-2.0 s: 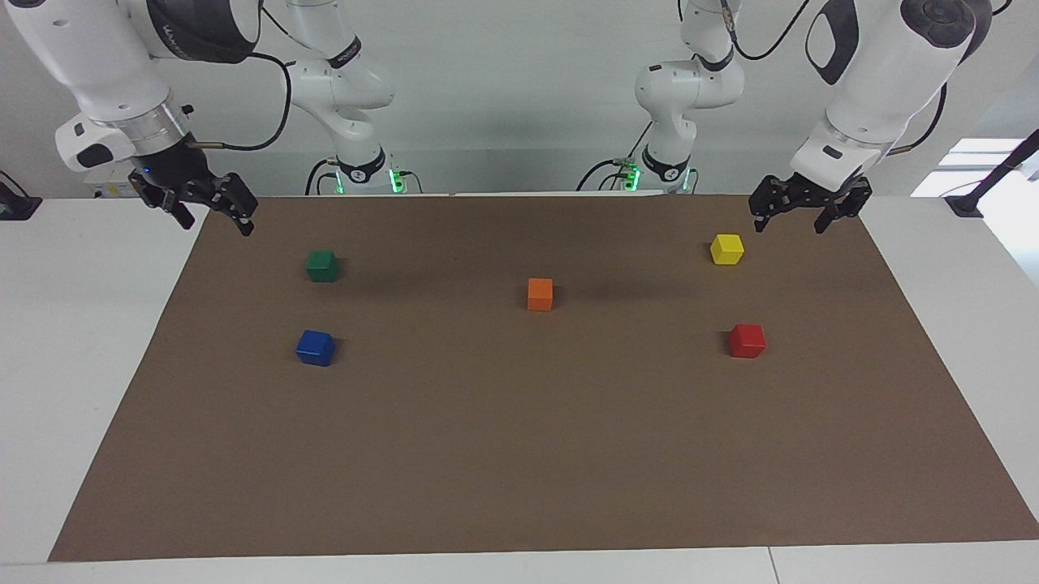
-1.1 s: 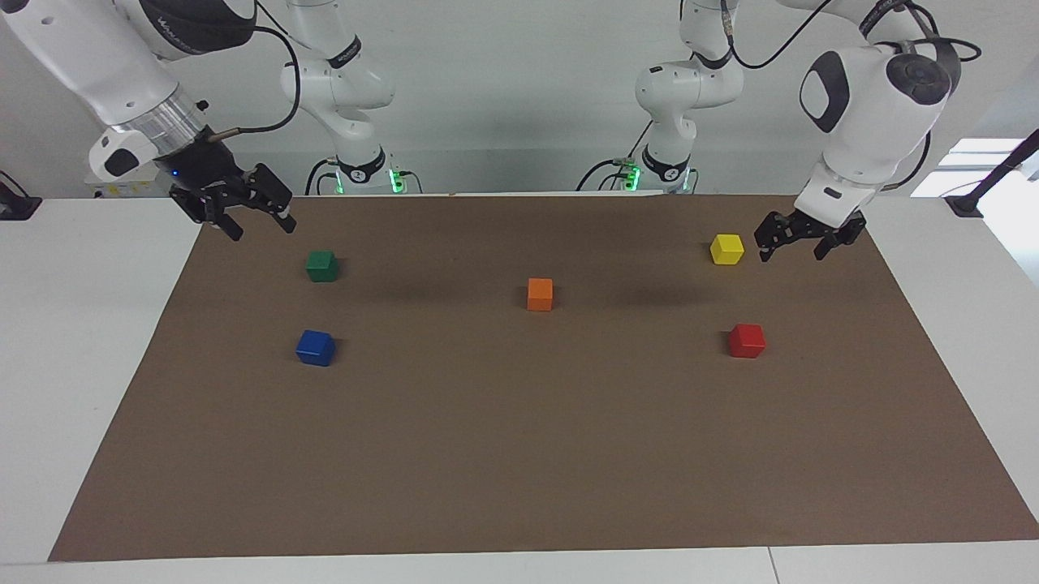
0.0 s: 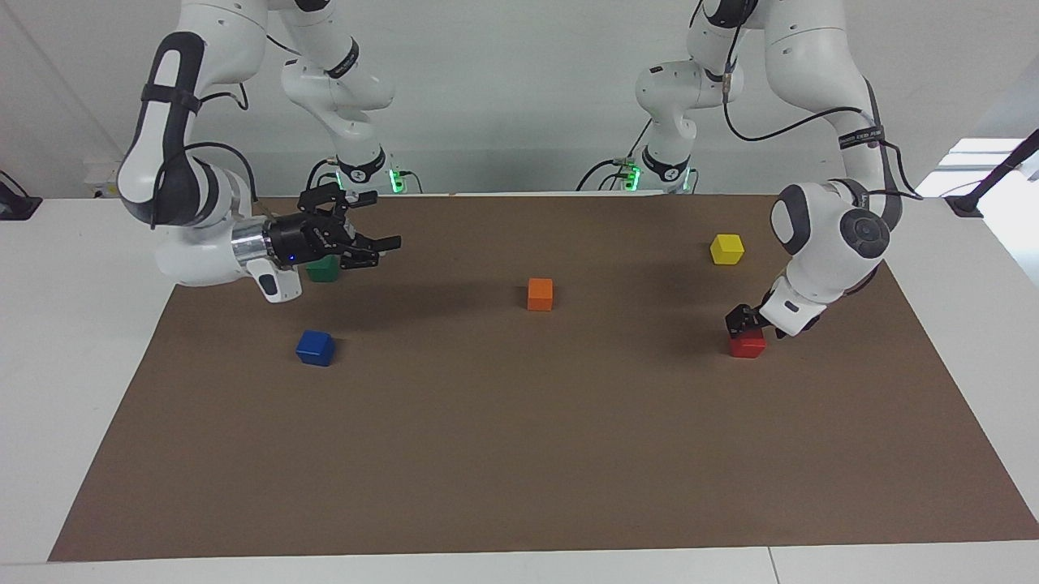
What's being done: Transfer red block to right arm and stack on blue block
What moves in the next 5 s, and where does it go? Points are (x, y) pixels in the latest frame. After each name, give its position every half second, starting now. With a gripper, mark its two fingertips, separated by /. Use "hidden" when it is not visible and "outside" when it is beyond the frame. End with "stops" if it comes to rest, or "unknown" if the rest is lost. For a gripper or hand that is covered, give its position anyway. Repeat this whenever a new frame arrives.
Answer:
red block: (747, 341) (747, 341) (746, 339) (736, 310) (693, 243) (618, 207) (563, 199) (512, 204) (499, 219) (485, 219) (486, 223)
robot's left gripper: (734, 336)/(777, 335) (731, 342)/(773, 341) (733, 346)/(758, 346) (725, 317)/(745, 311) (683, 252)/(696, 238) (616, 225)/(617, 202) (562, 216)/(557, 189) (506, 222)/(499, 197) (506, 238)/(493, 214) (487, 236)/(475, 213) (491, 241)/(478, 218)
robot's right gripper: (402, 243)/(381, 203) (461, 233)/(427, 203) (498, 222)/(462, 196) (502, 227)/(463, 209) (503, 229)/(465, 212) (508, 229)/(471, 212) stops

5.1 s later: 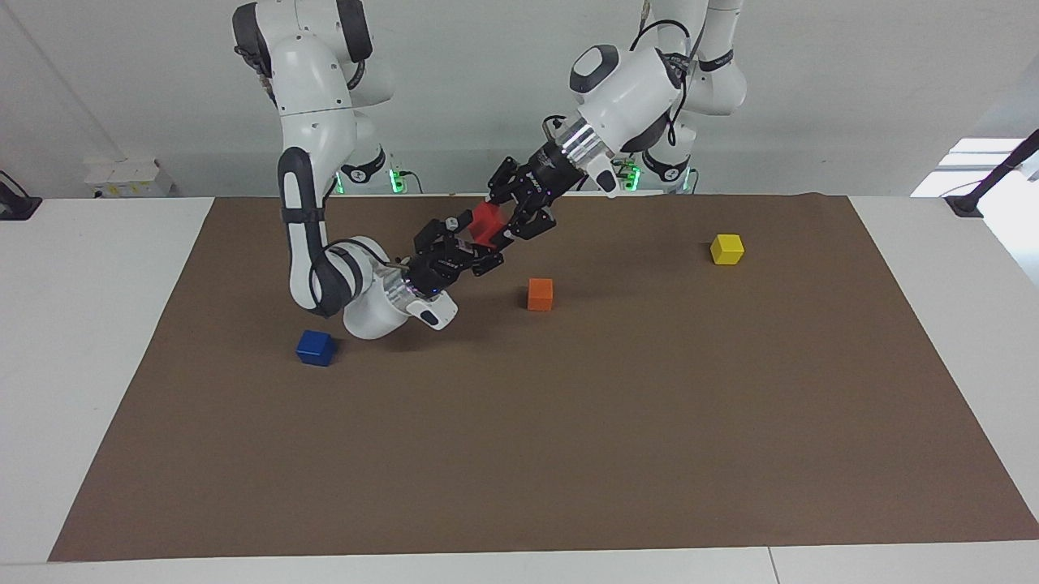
red block: (487, 224) (486, 224) (490, 226) (492, 231) (458, 235) (381, 255) (303, 301) (266, 332) (282, 361) (291, 368) (299, 360)
robot's left gripper: (491, 242)/(478, 219) (493, 242)/(479, 219) (495, 244)/(481, 220) (559, 262)/(534, 224) (698, 298)/(676, 267) (736, 291)/(760, 265) (757, 251)/(806, 241) (752, 235)/(804, 228) stops
robot's right gripper: (511, 238)/(474, 219) (515, 238)/(495, 227) (517, 240)/(497, 228) (520, 244)/(501, 232) (493, 262)/(482, 251) (383, 277)/(397, 271) (281, 321)/(311, 322) (250, 346)/(284, 350) (265, 381)/(298, 382) (275, 388)/(307, 388) (284, 377)/(315, 377)

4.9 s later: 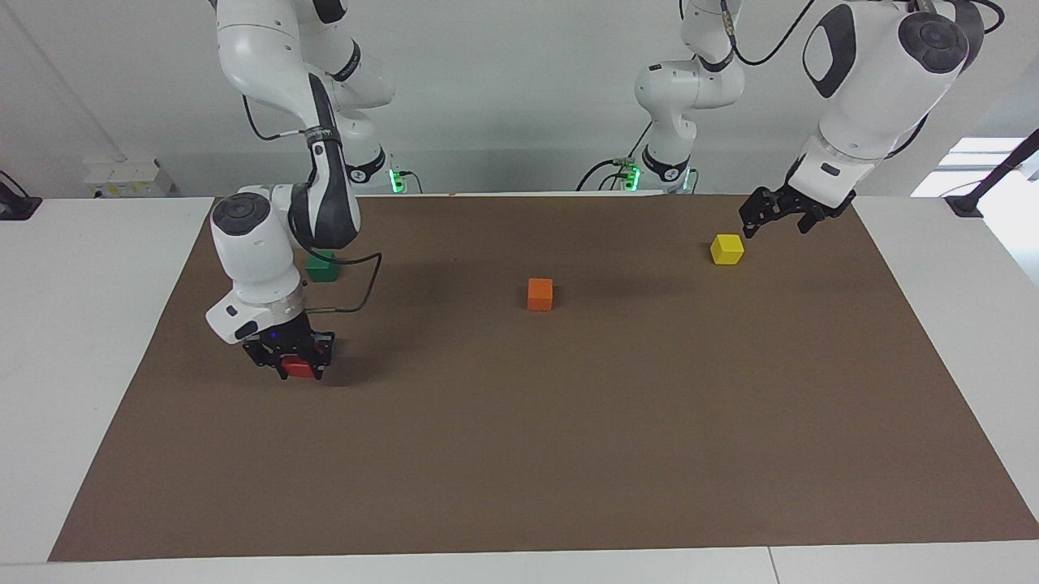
red block: (299, 362) (302, 351) (301, 347) (294, 345) (301, 344) (302, 343) (304, 341) (304, 341) (307, 341) stops
robot's left gripper: (750, 233)/(801, 228) (760, 251)/(812, 246) stops
robot's right gripper: (284, 379)/(314, 379) (287, 368)/(317, 368) (286, 364)/(315, 365) (278, 363)/(308, 364) (287, 360)/(315, 362) (288, 359)/(316, 361) (289, 357)/(318, 359) (290, 357)/(318, 359) (283, 355)/(322, 357) (284, 352)/(326, 354) (247, 287)/(304, 290)

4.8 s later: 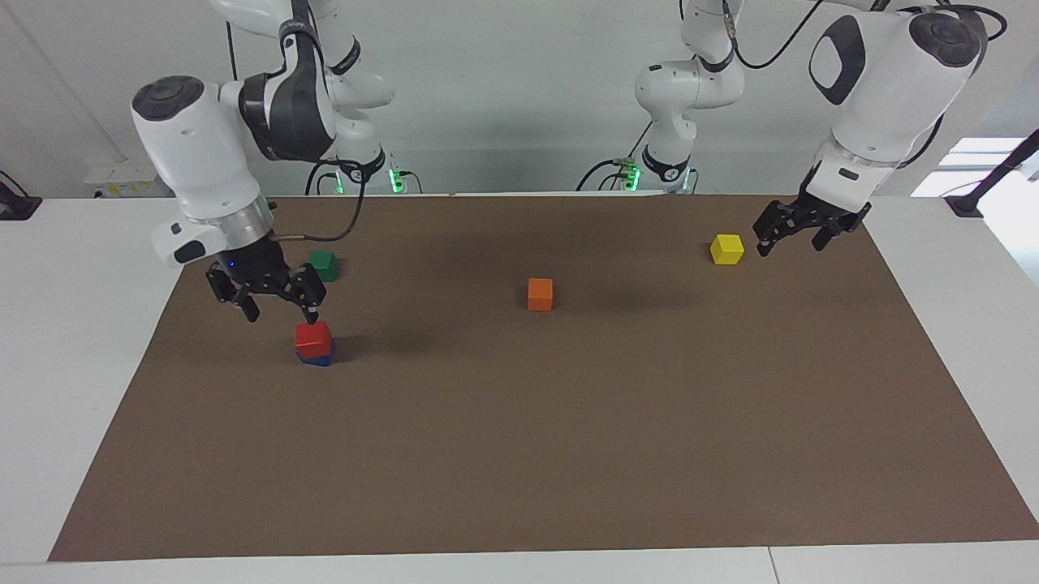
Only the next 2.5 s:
robot's right gripper: (256, 321)/(311, 324) (241, 233)/(300, 236) (228, 224)/(286, 227) (219, 222)/(277, 226) (204, 223)/(263, 229) (204, 224)/(265, 225)

